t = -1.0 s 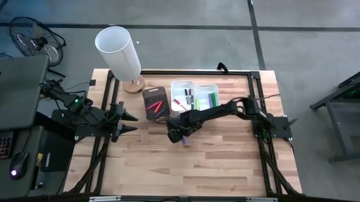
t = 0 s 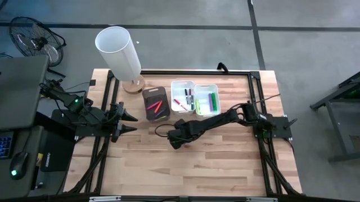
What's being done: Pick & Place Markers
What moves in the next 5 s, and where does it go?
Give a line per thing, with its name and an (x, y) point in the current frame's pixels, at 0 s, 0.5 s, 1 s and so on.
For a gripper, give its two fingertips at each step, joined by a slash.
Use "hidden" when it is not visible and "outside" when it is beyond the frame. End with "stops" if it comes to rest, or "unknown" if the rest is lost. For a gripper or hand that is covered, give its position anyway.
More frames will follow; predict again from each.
robot's right gripper: (185, 141)/(189, 138) (186, 141)/(188, 139) (186, 138)/(188, 136) (188, 134)/(190, 132) (202, 116)/(205, 115) (208, 101)/(210, 100) (210, 100)/(213, 99) (207, 102)/(210, 101) (203, 102)/(205, 101) stops

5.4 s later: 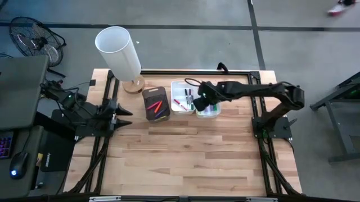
robot's left gripper: (133, 115)/(133, 123) (134, 114)/(134, 122) (137, 118)/(136, 125) (136, 114)/(134, 120) (139, 113)/(138, 119) (142, 109)/(142, 114) (142, 104)/(143, 110) stops
robot's right gripper: (201, 102)/(205, 100) (206, 111)/(209, 110) (211, 109)/(212, 107) (223, 103)/(223, 101) (230, 101)/(229, 99) (229, 104)/(230, 101) (229, 104)/(230, 101) (226, 109)/(227, 105) (225, 112)/(226, 108) stops

